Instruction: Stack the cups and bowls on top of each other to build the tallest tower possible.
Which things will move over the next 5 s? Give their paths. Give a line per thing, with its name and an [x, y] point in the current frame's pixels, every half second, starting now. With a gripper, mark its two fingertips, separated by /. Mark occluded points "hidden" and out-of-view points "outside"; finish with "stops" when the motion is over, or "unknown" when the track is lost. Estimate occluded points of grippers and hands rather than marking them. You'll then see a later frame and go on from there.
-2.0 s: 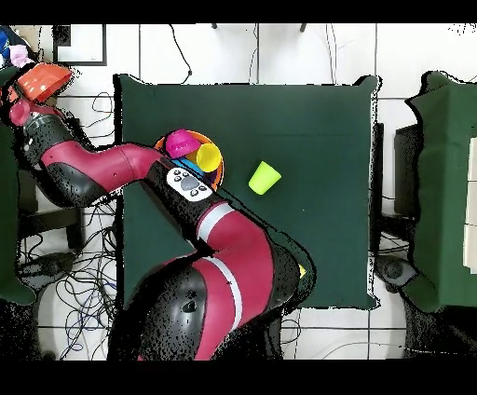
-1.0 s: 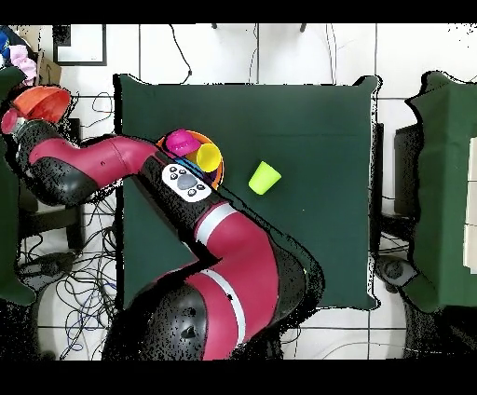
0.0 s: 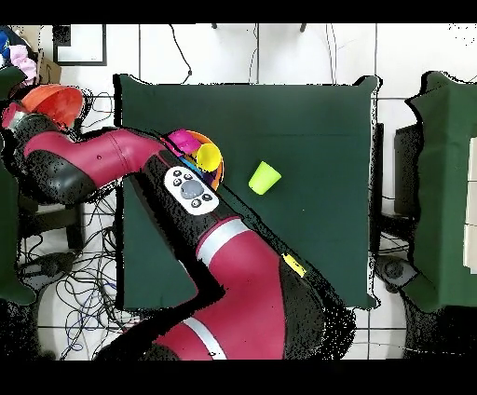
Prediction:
red bowl: [52, 107] [79, 116] [108, 109] [138, 112] [145, 117] [141, 114] [152, 110] [168, 108] [173, 108] [165, 117] [159, 130]
gripper: [16, 98]/[16, 98] [44, 105]/[44, 105] [86, 96]/[86, 96] [117, 101]/[117, 101] [124, 104]/[124, 104] [119, 101]/[119, 101] [129, 95]/[129, 95] [153, 90]/[153, 90] [158, 87]/[158, 87] [145, 99]/[145, 99] [136, 116]/[136, 116]

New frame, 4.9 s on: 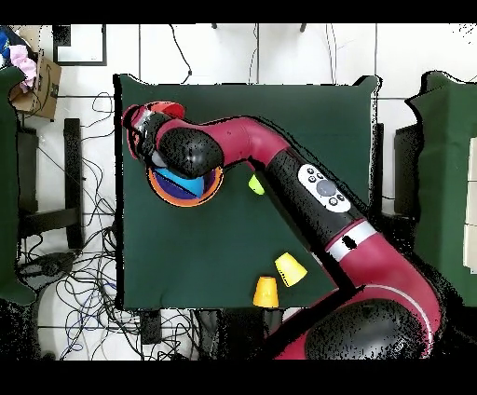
red bowl: [158, 128] [163, 136] [178, 132] [171, 136] [161, 139] [157, 138] [171, 135] [186, 125] [196, 113] [191, 111] [186, 100]
orange bowl: [186, 168] [190, 174] [203, 175] [213, 152] [216, 135] [216, 131] [223, 137] [228, 145] [230, 147] [231, 146] [230, 142]
purple bowl: [186, 168] [188, 172] [201, 173] [215, 153] [221, 136] [221, 131] [229, 136] [233, 144] stops
green bowl: hidden hidden hidden hidden hidden [208, 137] [213, 144] [214, 149] [213, 147] [212, 143] [212, 139]
blue bowl: [180, 176] [188, 181] [201, 184] [265, 168] [306, 150] [317, 140] [320, 141] [319, 141] [318, 142] hidden hidden
small pink bowl: hidden hidden hidden [303, 88] [285, 86] [261, 74] [279, 75] [285, 74] hidden hidden hidden
lime green cup: [264, 177] [264, 177] [264, 177] [270, 208] [247, 246] [190, 272] [139, 246] [117, 204] [96, 188] [68, 188] [48, 201]
gripper: [136, 114]/[136, 114] [145, 118]/[145, 118] [160, 114]/[160, 114] [156, 119]/[156, 119] [135, 125]/[135, 125] [135, 120]/[135, 120] [154, 114]/[154, 114] [167, 102]/[167, 102] [178, 87]/[178, 87] [169, 88]/[169, 88] [164, 75]/[164, 75]

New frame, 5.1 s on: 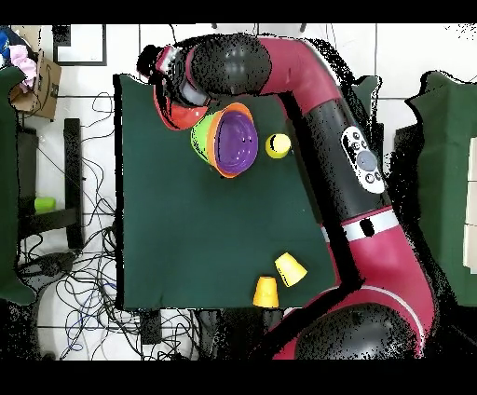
red bowl: [185, 97] [190, 77] [201, 68] [208, 68] [220, 69] [245, 70] [271, 66] [279, 72] [267, 90] [269, 84] [269, 89]
lime green cup: [45, 204] [52, 230] [57, 237] stops
gripper: [164, 70]/[164, 70] [171, 41]/[171, 41] [178, 23]/[178, 23] [186, 28]/[186, 28] [197, 28]/[197, 28] [224, 38]/[224, 38] [247, 44]/[247, 44] [256, 52]/[256, 52] [243, 75]/[243, 75] [242, 69]/[242, 69] [244, 73]/[244, 73]

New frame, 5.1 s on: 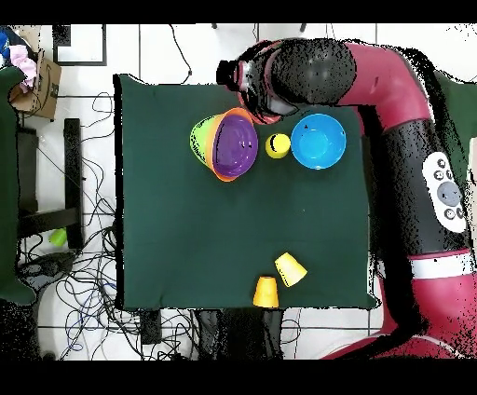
red bowl: [269, 90] [266, 116] [259, 126] [242, 117] [223, 114] [228, 120] [235, 134] [230, 144] [223, 158] [197, 174] [167, 165]
orange bowl: [230, 145] [230, 145] [230, 145] [229, 143] [221, 130] [219, 126] [223, 133] [221, 141] [218, 155] [201, 162] [182, 143]
purple bowl: [235, 145] [235, 145] [235, 145] [234, 144] [227, 129] [223, 125] [226, 133] [225, 139] hidden hidden [176, 151]
green bowl: [212, 142] [212, 142] [212, 142] [211, 141] [208, 136] [210, 134] [210, 136] [207, 139] [207, 147] [207, 151] [209, 139]
gripper: [244, 78]/[244, 78] [239, 108]/[239, 108] [233, 121]/[233, 121] [217, 116]/[217, 116] [196, 116]/[196, 116] [204, 123]/[204, 123] [214, 134]/[214, 134] [206, 143]/[220, 142] [200, 150]/[215, 149] [175, 159]/[190, 159] [131, 161]/[146, 162]

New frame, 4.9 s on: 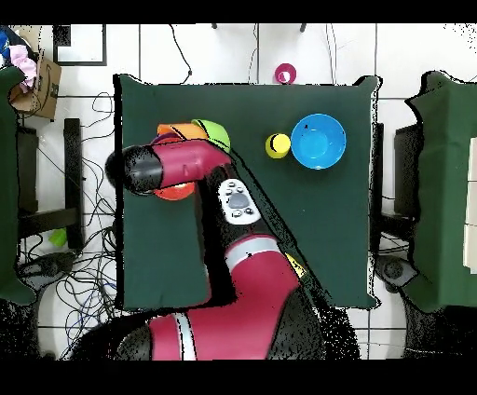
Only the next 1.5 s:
red bowl: [173, 168] [141, 152] [139, 153] [137, 153]
orange bowl: [183, 147] [179, 127] [177, 129] [187, 118]
purple bowl: [177, 154] [171, 136] hidden hidden
green bowl: [208, 140] [215, 136] [238, 119] [246, 117]
gripper: [137, 162]/[153, 163] [128, 140]/[144, 142] [167, 111]/[182, 114] [196, 101]/[210, 104]

